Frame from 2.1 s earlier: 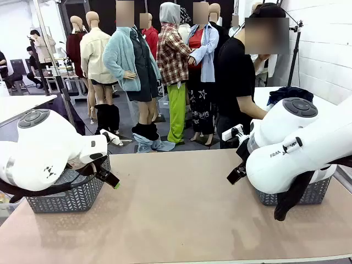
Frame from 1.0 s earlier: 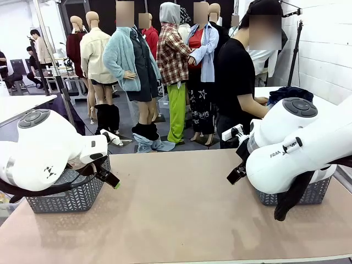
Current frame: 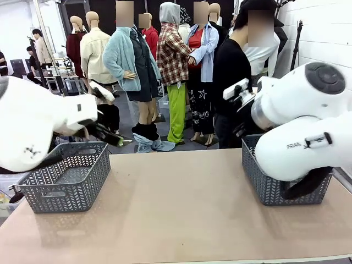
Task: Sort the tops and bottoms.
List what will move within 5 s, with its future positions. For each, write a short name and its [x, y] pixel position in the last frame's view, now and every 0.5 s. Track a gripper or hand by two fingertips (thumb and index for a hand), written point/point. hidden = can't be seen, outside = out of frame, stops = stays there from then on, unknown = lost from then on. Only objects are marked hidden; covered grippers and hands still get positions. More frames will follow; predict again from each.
white perforated plastic basket: hidden hidden [283, 112] [276, 112] [274, 112] [272, 111] [252, 114] [222, 118] [197, 124] [184, 134] [183, 145]
bright blue short-sleeved shirt: hidden hidden [283, 109] [276, 109] [274, 109] [272, 109] [252, 111] [222, 116] [197, 122] [184, 130] [183, 140]
bright blue buttoned garment: hidden hidden [283, 106] [276, 106] [274, 106] [273, 105] [252, 108] [222, 112] [197, 118] [183, 126] [181, 136]
dark navy garment: hidden hidden [282, 95] [275, 95] [274, 95] [272, 95] [252, 98] [221, 102] [198, 107] [188, 114] [185, 123]
hand on the left: outside [293, 107]/[298, 113] [288, 107]/[292, 113] [281, 108]/[285, 113] [280, 108]/[284, 113] [276, 107]/[282, 113] [246, 107]/[252, 114] [201, 108]/[206, 116] [170, 111]/[171, 119] [159, 115]/[156, 124] [153, 124]/[151, 135]
hand on the right: outside outside [262, 98]/[267, 101] [255, 98]/[260, 101] [254, 98]/[259, 102] [252, 97]/[257, 100] [245, 98]/[249, 103] [233, 103]/[237, 109] [223, 111]/[224, 118] [217, 123]/[213, 131] [217, 128]/[215, 137]
robot's left gripper: [122, 141]/[104, 128] [48, 99]/[21, 89] outside outside stops
robot's right gripper: [250, 126]/[229, 140] [325, 83]/[292, 92] outside outside outside outside stops

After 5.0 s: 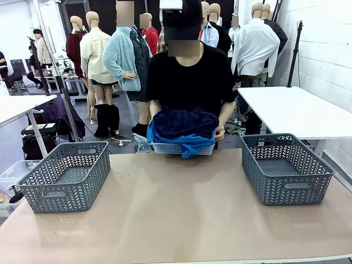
white perforated plastic basket: [183, 145] [174, 145] [171, 137] [171, 156] [173, 169] [174, 145] [175, 121] [173, 118] [169, 121] [169, 122] [192, 117]
bright blue short-sleeved shirt: [183, 140] [173, 142] [171, 144] [172, 169] [172, 173] [172, 168] [173, 163] stops
bright blue buttoned garment: [181, 136] [172, 143] [171, 157] [171, 186] [172, 189] [172, 187] [172, 185] stops
dark navy garment: [185, 123] [174, 141] [176, 181] [179, 199] [178, 202] stops
hand on the left: [153, 124]/[151, 135] [140, 127]/[137, 138] [137, 133]/[133, 143] [141, 147]/[132, 160] [144, 161]/[134, 170] [145, 135]/[140, 144] [146, 108]/[147, 118] [143, 104]/[146, 114] [139, 106]/[141, 116] [138, 106]/[141, 116] [167, 104]/[173, 113]
hand on the right: [217, 128]/[215, 137] [209, 129]/[208, 140] [207, 130]/[212, 142] [201, 142]/[212, 155] [204, 158]/[214, 167] [205, 132]/[210, 141] [207, 106]/[206, 115] [202, 101]/[202, 110] [196, 104]/[198, 114] [193, 104]/[197, 115] [208, 100]/[215, 110]

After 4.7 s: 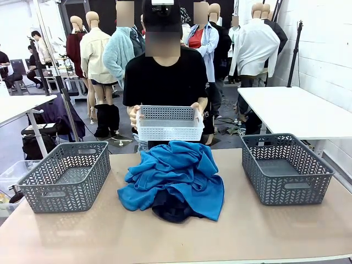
white perforated plastic basket: [170, 123] [208, 113] [244, 104] [270, 104] [286, 107] stops
hand on the left: [139, 107]/[142, 117] [186, 102]/[193, 110] [234, 97]/[243, 104] [270, 98]/[278, 105] [291, 102]/[299, 110] [292, 107]/[300, 113] [275, 112]/[279, 117] [216, 133]/[214, 137] [186, 138]/[183, 142] [172, 138]/[170, 141] [162, 144]/[160, 148]
hand on the right: [193, 105]/[196, 116] [218, 96]/[228, 106] [239, 89]/[253, 96] [254, 90]/[263, 94] [270, 95]/[276, 97] [271, 97]/[280, 100] [269, 98]/[275, 99] [258, 110]/[261, 112] [236, 127]/[238, 130] [222, 135]/[224, 139] [218, 144]/[222, 148]

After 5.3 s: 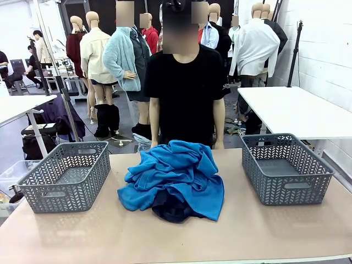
hand on the left: [156, 148]/[154, 152] [147, 151]/[145, 156] [149, 151]/[147, 156] [150, 152]/[148, 157] stops
hand on the right: [216, 150]/[220, 153] [208, 151]/[212, 155] stops
robot's left gripper: outside outside [10, 112]/outside [81, 121]/[71, 105] [103, 132]/[99, 115] [105, 130]/[100, 113] [158, 132]/[157, 117] [177, 143]/[176, 130] [180, 148]/[179, 136] [181, 154]/[180, 143] [183, 152]/[182, 144]

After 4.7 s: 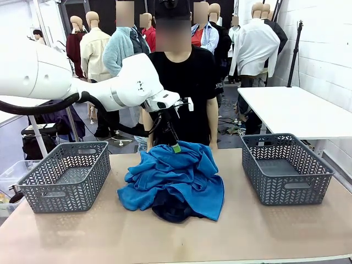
bright blue short-sleeved shirt: [173, 161] [173, 159] [172, 154] [168, 132] [165, 113] [167, 101] [170, 90] [169, 78] [167, 78] [167, 81] [161, 76]
hand on the left: [152, 152]/[150, 157] [152, 152]/[150, 157] [152, 152]/[150, 157] outside outside outside outside outside [106, 120]/[99, 126] [83, 116]/[76, 126] [84, 119]/[77, 131]
hand on the right: [211, 151]/[214, 155] [211, 151]/[214, 155] [211, 151]/[214, 155] [211, 151]/[214, 155] [211, 151]/[214, 155] [210, 151]/[214, 155] [210, 151]/[214, 155] [210, 151]/[213, 155] [209, 151]/[213, 155] [206, 151]/[209, 155] [204, 151]/[207, 155]
robot's left gripper: [182, 153]/[180, 142] [183, 151]/[182, 145] [182, 142]/[182, 141] [179, 111]/[179, 110] [166, 53]/[166, 52] outside outside outside stops

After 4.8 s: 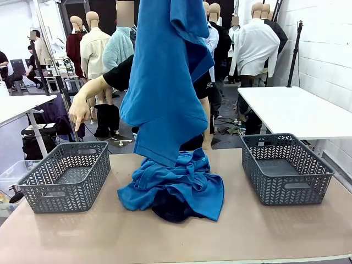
bright blue short-sleeved shirt: [166, 78] [153, 72] [140, 65] [127, 59] [114, 52] [106, 53] [107, 60] [111, 54] [79, 65] [51, 84] [58, 93]
hand on the left: [83, 119]/[76, 131] [85, 119]/[78, 130] [86, 118]/[79, 129] [88, 117]/[81, 128] [90, 116]/[83, 127] [91, 116]/[84, 126] [91, 117]/[85, 127] [92, 117]/[85, 127] outside [93, 117]/[86, 126] [93, 117]/[86, 126]
hand on the right: [203, 151]/[206, 155] [204, 151]/[208, 155] [206, 151]/[209, 155] [207, 151]/[211, 155] [209, 151]/[212, 155] stops
robot's left gripper: outside outside outside outside outside outside outside outside outside [29, 6]/[28, 4] [32, 7]/[30, 5]

